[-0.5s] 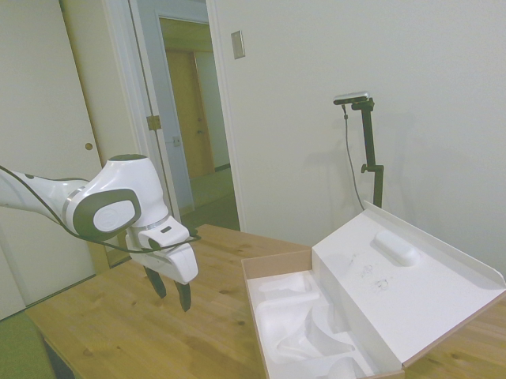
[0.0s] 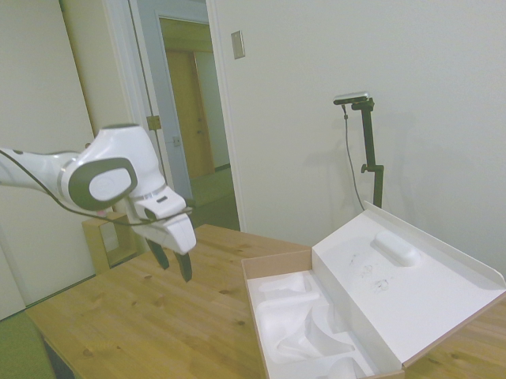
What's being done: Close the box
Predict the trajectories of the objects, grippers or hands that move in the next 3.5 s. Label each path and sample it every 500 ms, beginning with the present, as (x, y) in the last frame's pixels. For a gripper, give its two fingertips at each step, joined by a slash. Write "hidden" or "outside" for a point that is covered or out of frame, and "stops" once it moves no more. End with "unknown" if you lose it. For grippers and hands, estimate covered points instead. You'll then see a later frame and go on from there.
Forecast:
gripper: (188, 274)/(168, 263) (234, 224)/(214, 211) (338, 204)/(307, 189) (444, 182)/(402, 170) (494, 205)/(446, 189) (492, 233)/(448, 214) (481, 265)/(441, 242) (402, 211)/(371, 189)

